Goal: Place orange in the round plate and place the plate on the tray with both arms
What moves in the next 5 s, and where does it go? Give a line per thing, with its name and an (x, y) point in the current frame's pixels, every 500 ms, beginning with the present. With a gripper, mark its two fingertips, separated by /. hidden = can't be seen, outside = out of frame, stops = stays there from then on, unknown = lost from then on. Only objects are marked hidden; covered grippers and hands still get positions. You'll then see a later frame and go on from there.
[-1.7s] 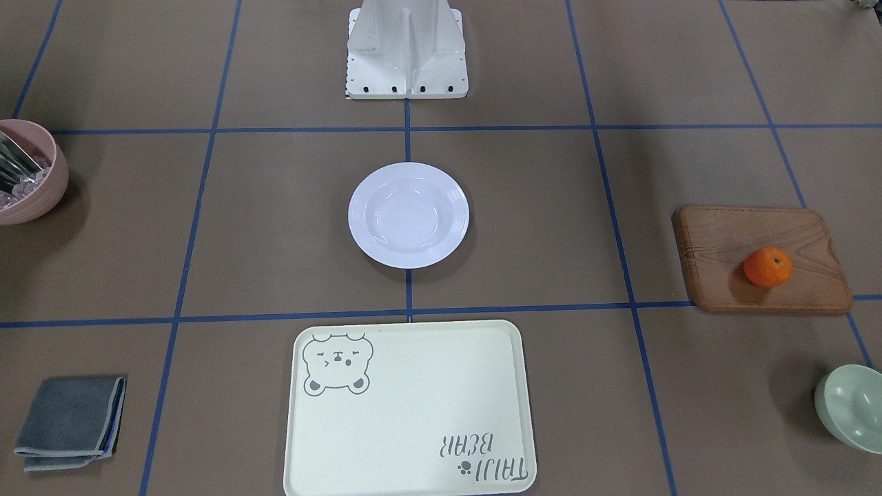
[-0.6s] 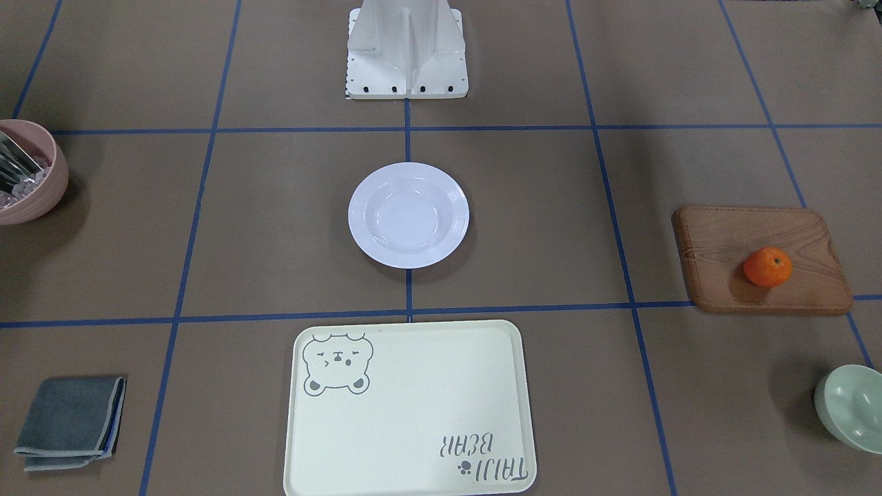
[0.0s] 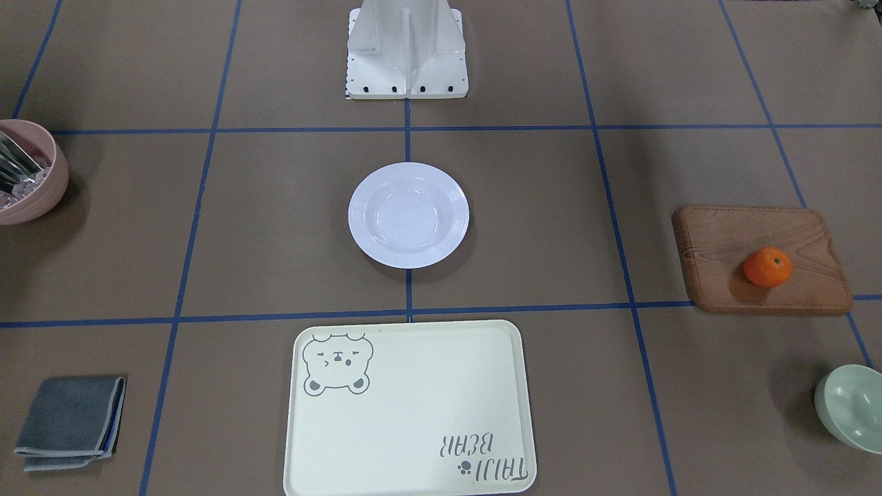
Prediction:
orange: (768, 267) (768, 267) (768, 267) (768, 267) (768, 267) (768, 267) (768, 267) (768, 267) (742, 269) (713, 271) (570, 239)
robot's left gripper: outside outside outside/(880, 199) (848, 226)/(798, 223) (804, 249)/(759, 247) (800, 258)/(753, 257) (793, 265)/(746, 263) (792, 267)/(746, 266) (779, 268)/(744, 266) (741, 269)/(702, 269) (583, 238)/(543, 243)

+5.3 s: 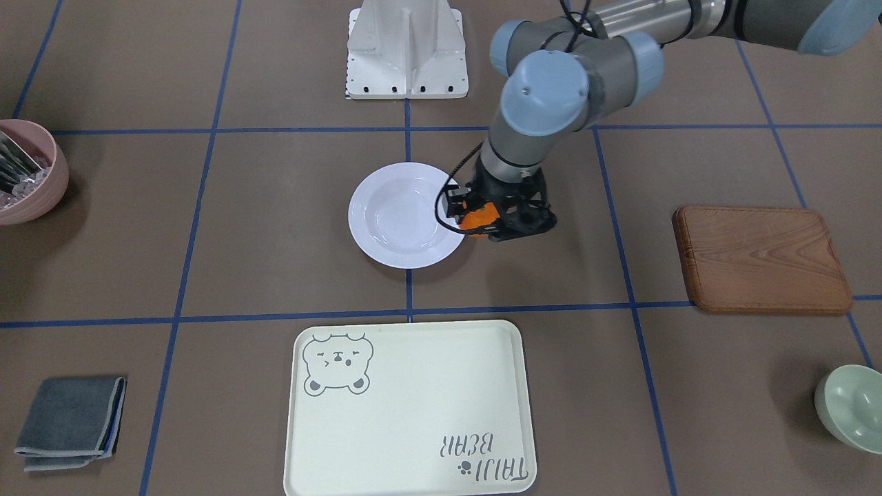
orange: (478, 218) (439, 215) (421, 213) stops
robot's left gripper: (497, 213)/(460, 220) (449, 217)/(414, 222) (437, 209)/(403, 213) (441, 210)/(402, 214) (476, 214)/(429, 218) (603, 264)/(553, 276) (749, 295)/(689, 300) (787, 296)/(724, 299) (790, 301)/(728, 305) stops
robot's right gripper: outside outside outside outside outside (124, 234)/(73, 242) (260, 245)/(220, 251) (320, 234)/(287, 242) (359, 219)/(328, 228) (375, 212)/(345, 222) (374, 211)/(344, 221)

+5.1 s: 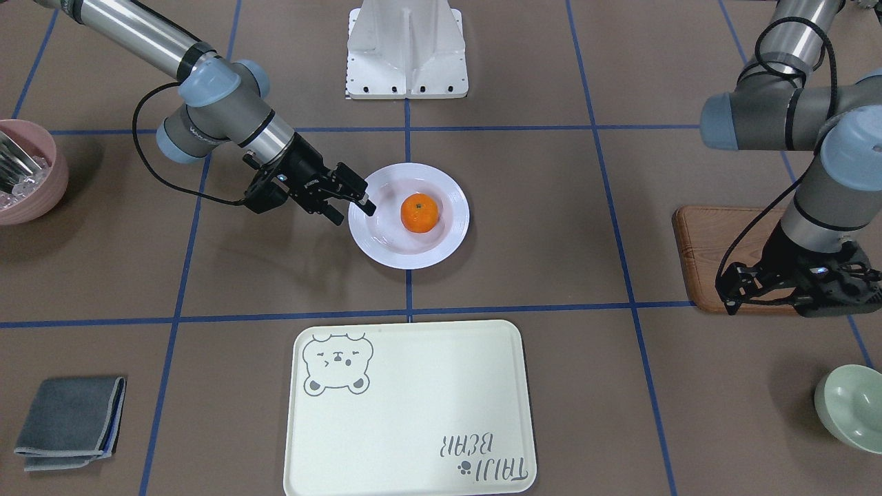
orange: (419, 212) (419, 212) (420, 212) (425, 213) (445, 219) (467, 226) (481, 254) (470, 337) (431, 431) (430, 425) (429, 418)
white round plate: (408, 215) (408, 215) (409, 215) (414, 215) (431, 216) (451, 217) (463, 241) (455, 323) (418, 415) (418, 409) (418, 404)
robot's right gripper: (373, 212)/(342, 222) (377, 214)/(346, 223) (392, 206)/(362, 215) (400, 206)/(370, 214) (403, 207)/(375, 214) (411, 210)/(405, 211) (431, 211)/(428, 212) (417, 309)/(414, 308) (383, 384)/(381, 383) (386, 378)/(378, 374) (362, 348)/(322, 334)

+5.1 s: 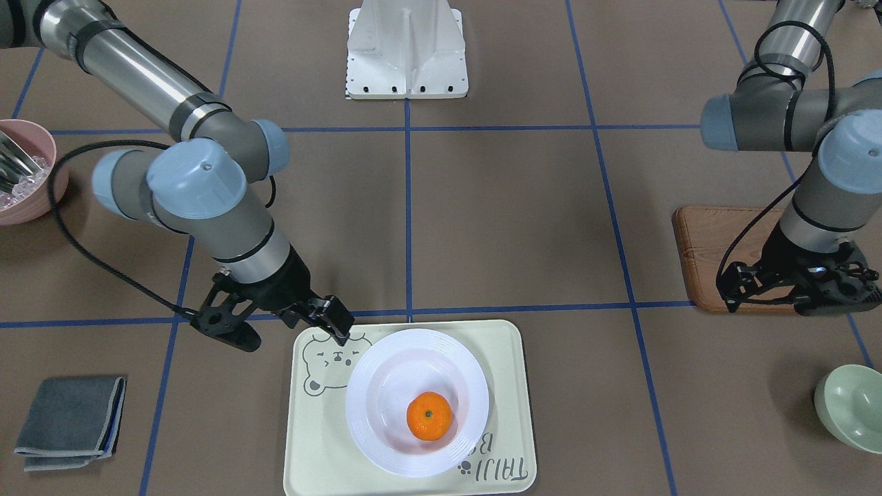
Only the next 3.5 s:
robot's left gripper: (791, 302)/(732, 307) (814, 290)/(752, 289) outside/(842, 247) outside outside stops
robot's right gripper: (339, 339)/(293, 324) (126, 293)/(54, 285) outside outside outside outside outside outside

